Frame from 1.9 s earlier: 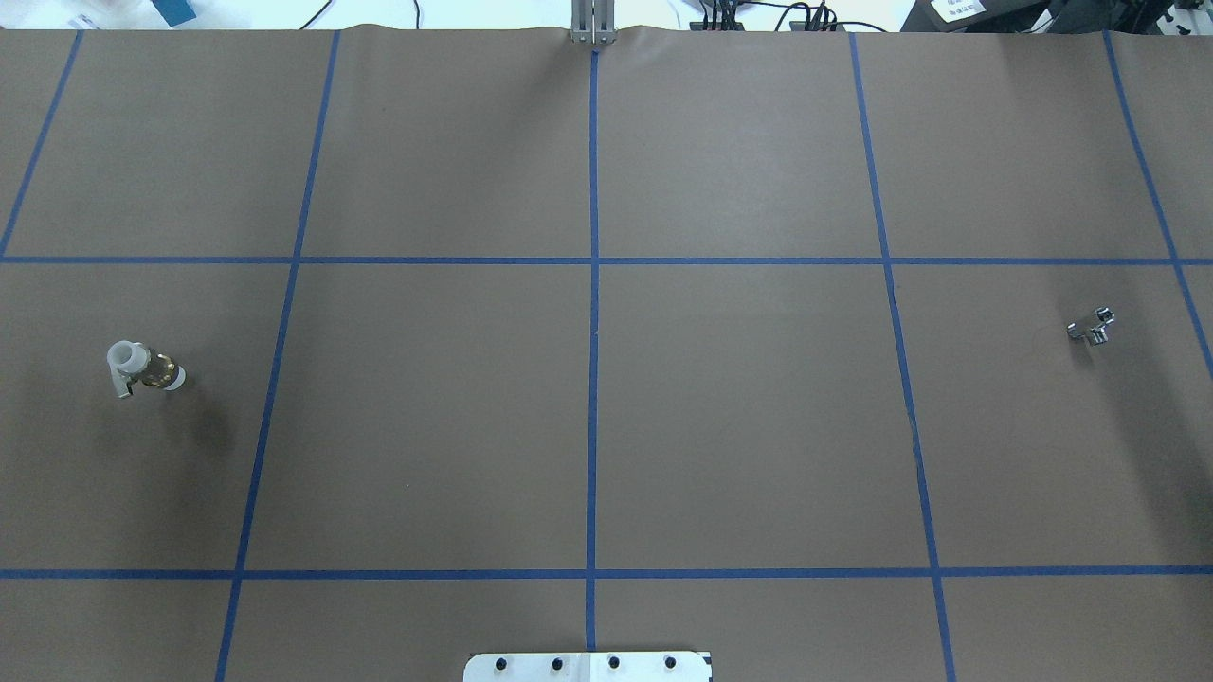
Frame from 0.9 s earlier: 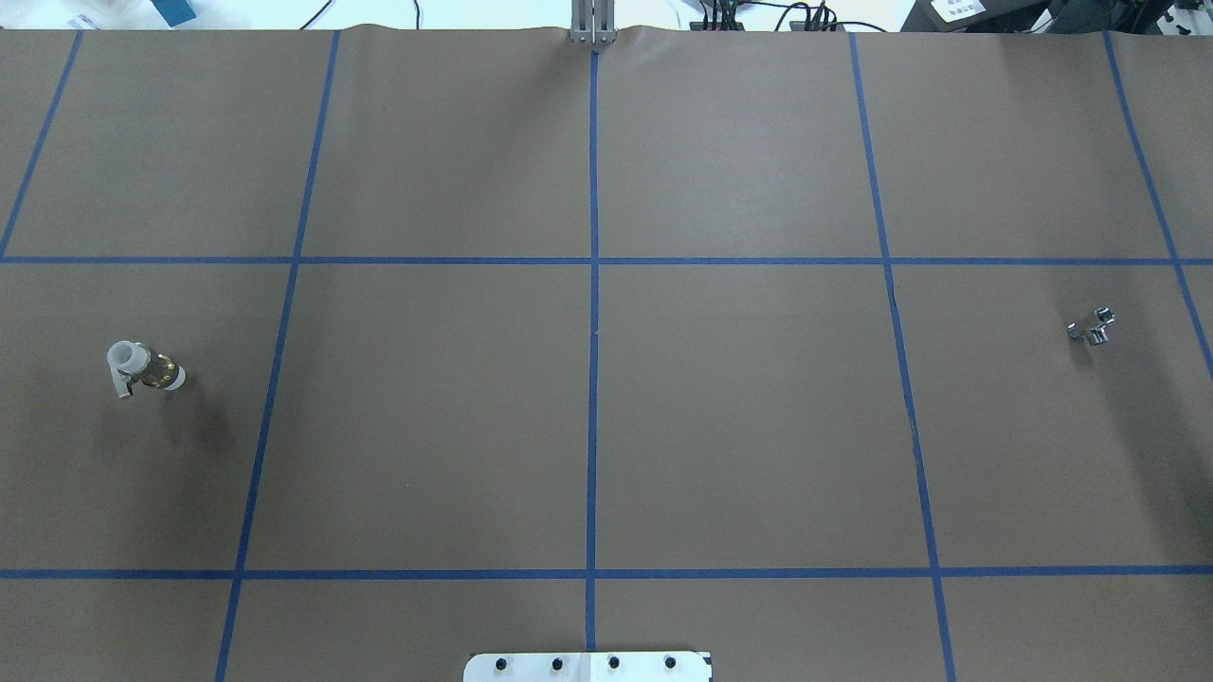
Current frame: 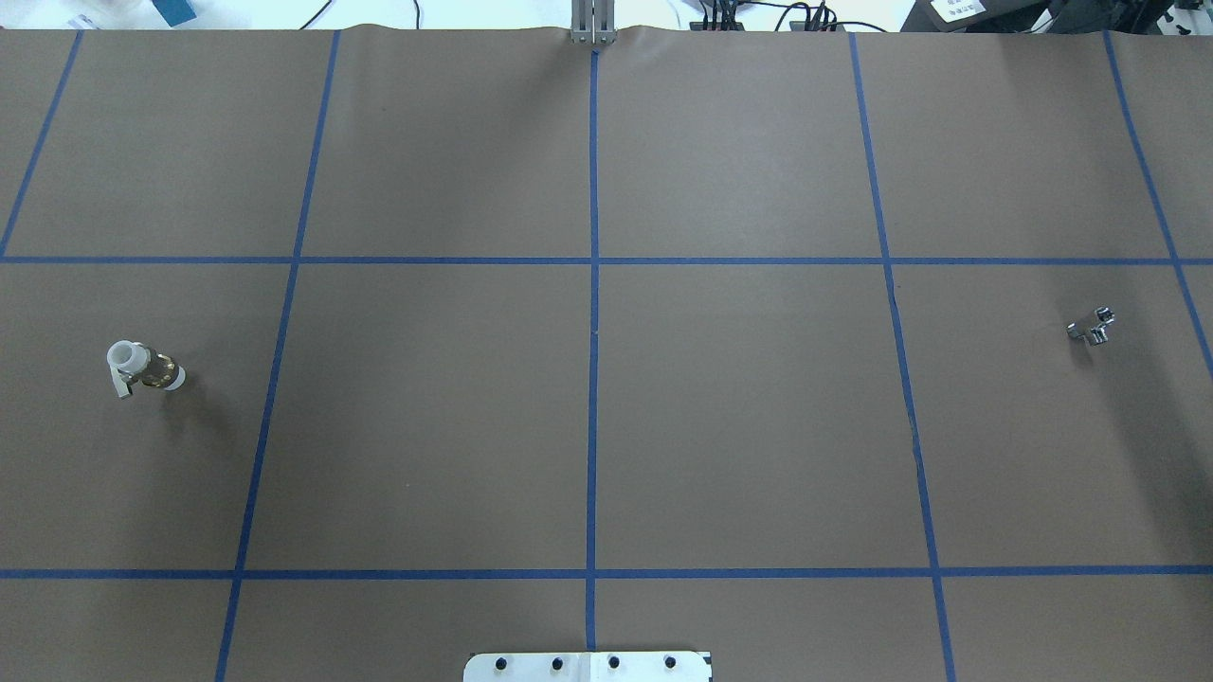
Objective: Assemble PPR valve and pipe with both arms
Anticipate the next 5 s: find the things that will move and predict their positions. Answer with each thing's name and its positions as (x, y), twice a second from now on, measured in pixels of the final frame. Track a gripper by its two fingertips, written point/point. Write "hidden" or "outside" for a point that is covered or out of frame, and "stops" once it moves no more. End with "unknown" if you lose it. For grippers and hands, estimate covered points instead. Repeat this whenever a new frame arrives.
white and brass PPR valve: (146, 368) (146, 368) (146, 368) (146, 368) (146, 368) (146, 369) (144, 371) (144, 372) (232, 345) (455, 315) (599, 295)
robot's left gripper: outside outside/(28, 284) (60, 338)/(141, 336) (90, 342)/(166, 342) (103, 348)/(177, 349) (107, 355)/(177, 356) (117, 364)/(160, 364) (116, 365)/(156, 365) (229, 322)/(272, 321) (499, 304)/(542, 297) (581, 288)/(619, 281)

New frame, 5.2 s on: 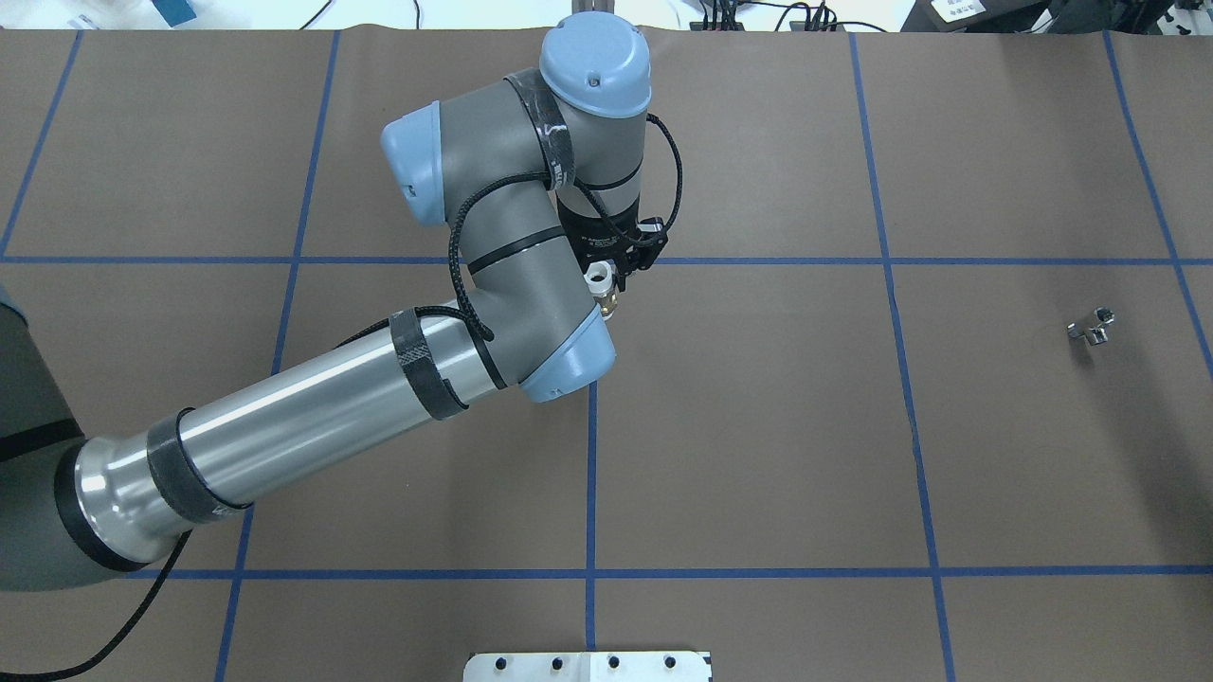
robot's left gripper: (580, 291)/(617, 285) (585, 304)/(621, 299) (580, 306)/(615, 302) (578, 307)/(613, 303) (577, 309)/(612, 305) (573, 311)/(611, 307) (557, 309)/(625, 301) (537, 283)/(611, 276) (333, 264)/(411, 274) (202, 262)/(281, 279) (190, 261)/(269, 278)
robot's right gripper: outside outside outside outside outside outside outside outside outside (1186, 291)/outside (1132, 301)/(1205, 297)

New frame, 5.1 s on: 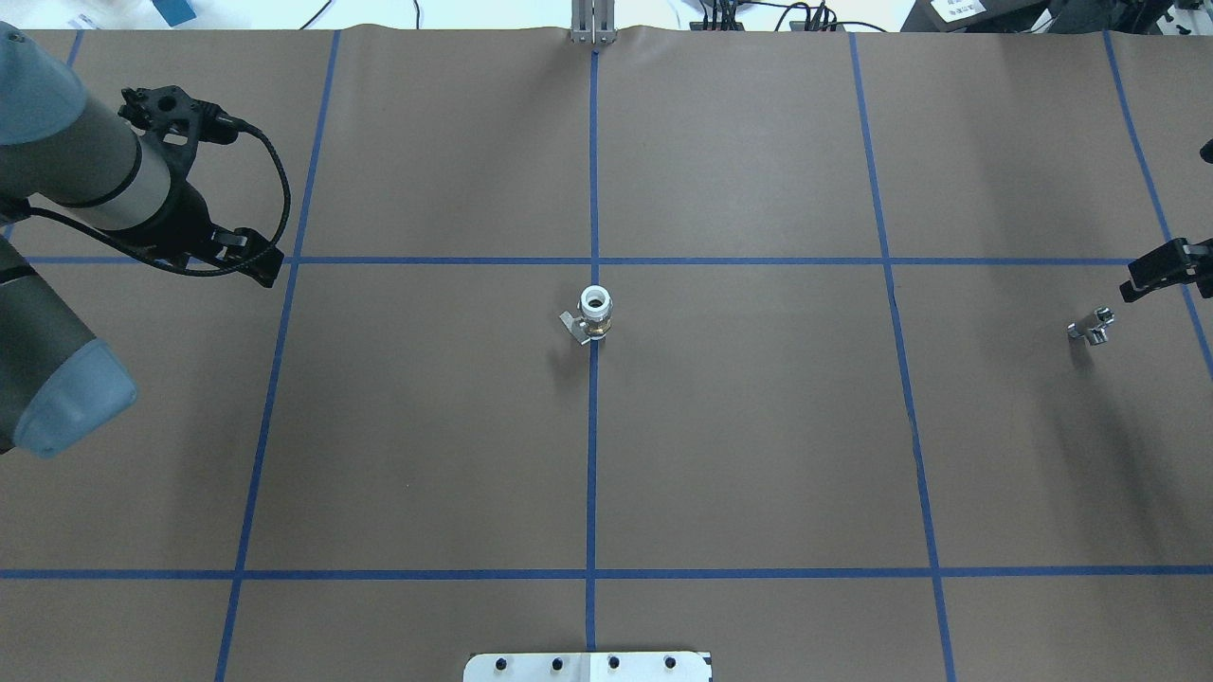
chrome pipe fitting: (1092, 328) (1092, 328) (1092, 328) (1092, 328) (1092, 328) (1092, 328) (1092, 328) (1092, 328) (1086, 314) (1060, 254) (1035, 193)
robot's right gripper: (1126, 301)/(1198, 298) (1082, 310)/(1153, 316) (1075, 313)/(1146, 317) (1069, 317)/(1138, 320) (1076, 324)/(1132, 328) (1079, 326)/(1126, 329) (1081, 328)/(1122, 331) (1079, 330)/(1118, 333) (1086, 331)/(1107, 333) (1082, 305)/(1103, 307) (1058, 206)/(1083, 210)

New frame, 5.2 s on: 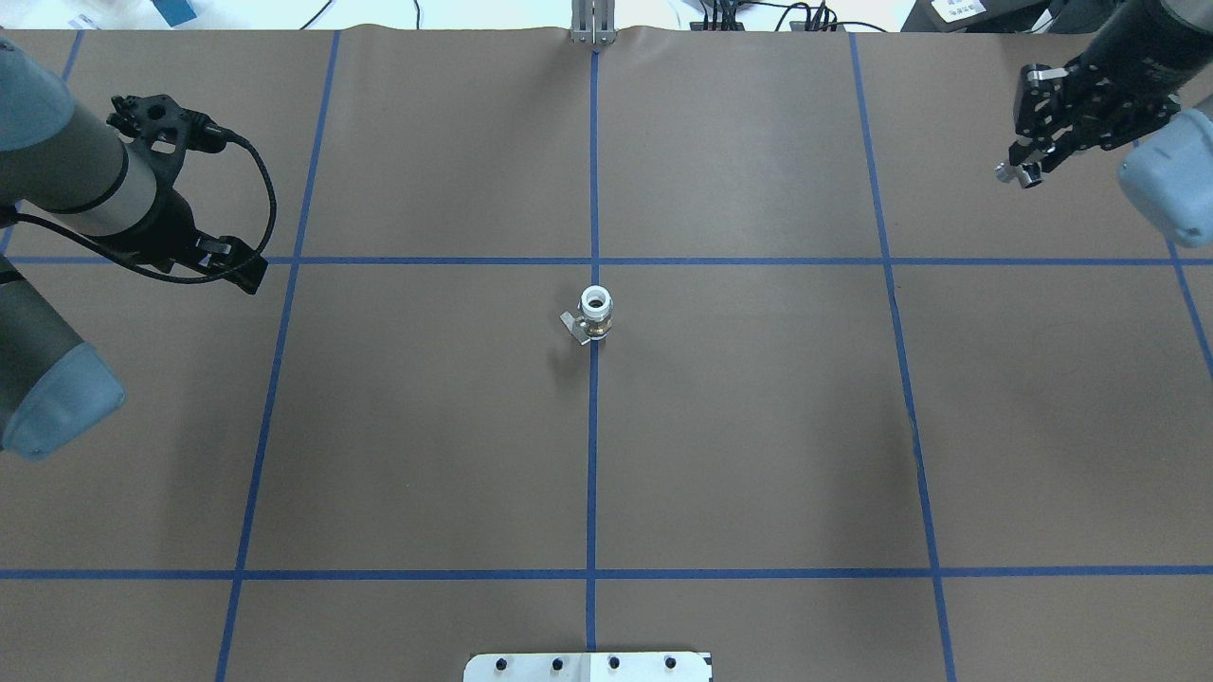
chrome pipe fitting: (1024, 167) (898, 196) (773, 226) (659, 253) (620, 271) (599, 284) stops
robot's left gripper: (175, 265)/(253, 285) (140, 261)/(217, 284) (79, 240)/(157, 269) (48, 238)/(124, 269) (34, 236)/(108, 266) stops
robot's right gripper: (1017, 168)/(1044, 173) (870, 171)/(898, 178) (735, 211)/(763, 218) (643, 251)/(670, 256) (592, 263)/(617, 268) (585, 286)/(610, 290) stops

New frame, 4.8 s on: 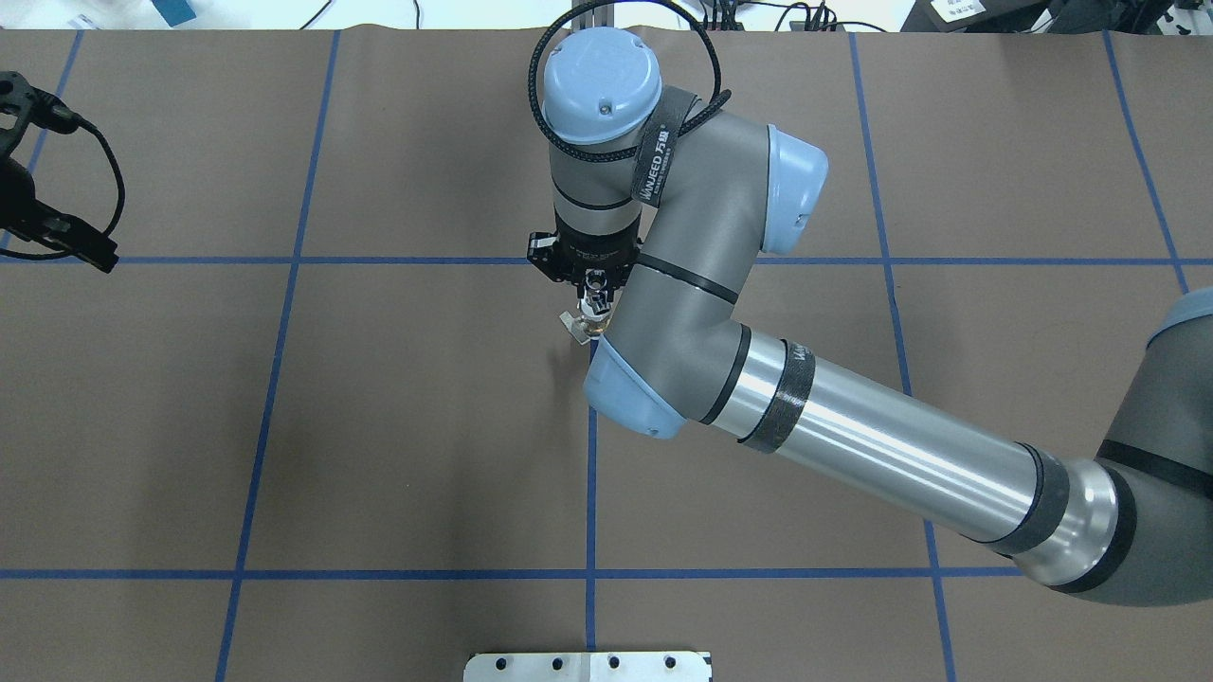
robot's right gripper: (584, 294)/(607, 296) (585, 296)/(608, 298) (586, 296)/(610, 298) (582, 299)/(606, 300) (578, 297)/(601, 299) (574, 295)/(597, 297) (573, 294)/(596, 296) (573, 294)/(597, 296) (570, 294)/(609, 298) (554, 286)/(620, 293) (638, 198)/(729, 211)

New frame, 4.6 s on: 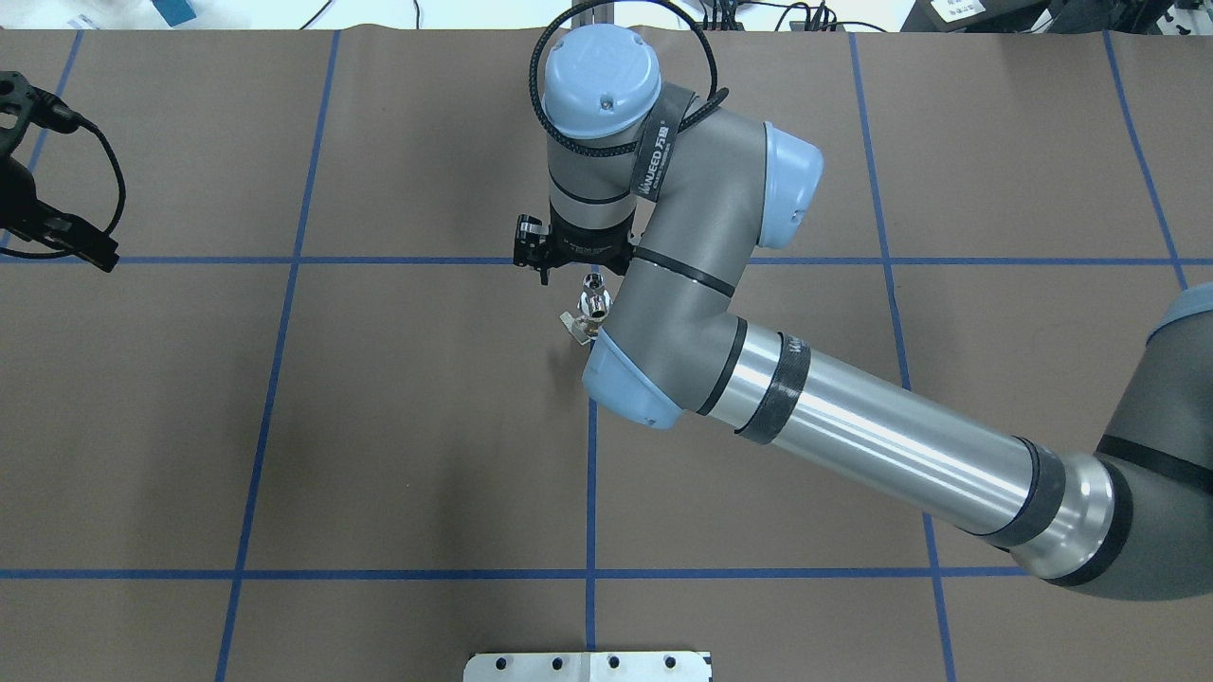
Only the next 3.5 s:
robot's left gripper: (35, 234)/(109, 263) (21, 223)/(96, 252) outside outside outside outside stops
robot's right gripper: (552, 280)/(623, 289) (667, 188)/(759, 199) (998, 155)/(1090, 141) outside outside outside outside outside

